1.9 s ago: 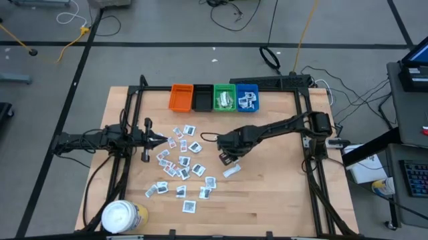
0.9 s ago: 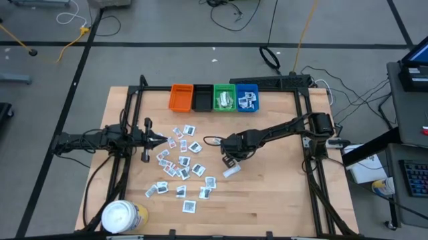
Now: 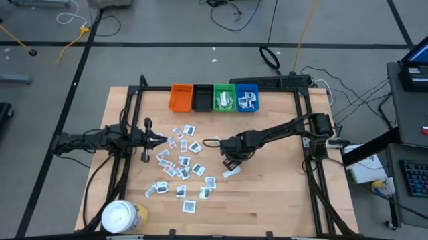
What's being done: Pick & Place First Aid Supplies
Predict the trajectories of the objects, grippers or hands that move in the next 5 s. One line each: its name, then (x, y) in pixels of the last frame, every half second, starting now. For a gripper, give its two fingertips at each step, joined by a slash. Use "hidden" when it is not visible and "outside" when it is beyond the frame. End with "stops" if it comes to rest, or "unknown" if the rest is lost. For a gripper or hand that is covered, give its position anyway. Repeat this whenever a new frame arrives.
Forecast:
long white bandage packet: hidden hidden hidden (235, 113) (231, 104) (226, 100) stops
robot's right gripper: (234, 161)/(237, 159) (232, 153)/(232, 153) (231, 143)/(231, 143) (236, 118)/(236, 118) (236, 102)/(236, 102) (228, 99)/(228, 99) (227, 99)/(231, 98) (235, 107)/(239, 105) (240, 122)/(243, 118) (236, 155)/(236, 150) (233, 172)/(231, 167)

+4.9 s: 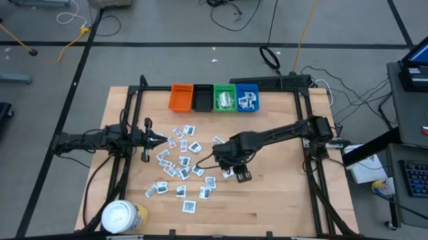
long white bandage packet: (232, 171) hidden hidden hidden (236, 140) (240, 110) (232, 100) (226, 94) stops
robot's right gripper: (234, 170)/(233, 165) (236, 172)/(233, 167) (235, 170)/(234, 168) (236, 161)/(236, 160) (239, 143)/(239, 143) (248, 116)/(248, 116) (239, 106)/(239, 106) (227, 97)/(227, 97) (226, 97)/(229, 96) (229, 99)/(234, 97) (242, 112)/(247, 110)

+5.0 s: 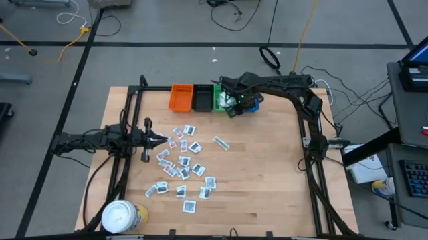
long green-printed bandage packet: (221, 143) (221, 143) (221, 143) hidden hidden hidden hidden (231, 113) (229, 106) (227, 97) (226, 94)
robot's right gripper: (242, 112)/(247, 110) (229, 124)/(233, 121) (221, 139)/(225, 135) (219, 144)/(222, 140) (221, 148)/(224, 144) (227, 145)/(227, 145) (234, 141)/(234, 141) (234, 127)/(234, 127) (242, 108)/(242, 108) (232, 97)/(232, 97) (229, 95)/(229, 95)

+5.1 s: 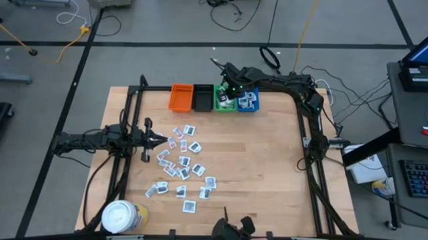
robot's right gripper: (227, 95)/(227, 95) (225, 98)/(227, 97) (223, 98)/(227, 95) (214, 102)/(217, 98) (236, 97)/(239, 92) (257, 106)/(260, 101) (267, 111)/(270, 106) (270, 115)/(273, 110) stops

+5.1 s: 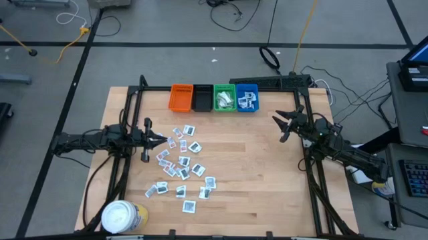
robot's left gripper: (168, 138)/(168, 140) (167, 138)/(167, 140) (174, 136)/(174, 138) (185, 135)/(186, 136) (191, 143)/(192, 144) (194, 145)/(195, 146) (191, 135)/(194, 140) (190, 131)/(195, 141) (191, 139)/(196, 148) (194, 144)/(199, 153) (198, 148)/(199, 150)

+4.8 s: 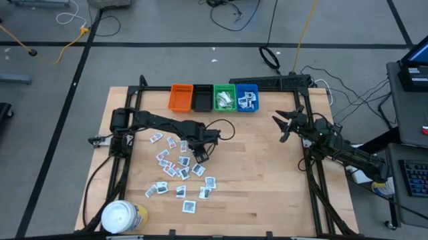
square black-and-white packet: (195, 147) hidden hidden (184, 120) (185, 101) (196, 101) (198, 103) (199, 104) (200, 104) hidden hidden
robot's left gripper: (197, 146)/(199, 151) (197, 148)/(197, 149) (189, 136)/(189, 136) (180, 116)/(180, 117) (188, 98)/(188, 98) (199, 100)/(199, 100) (201, 100)/(203, 102) (196, 96)/(200, 104) (192, 101)/(194, 110) (192, 116)/(192, 125) (191, 124)/(190, 134)

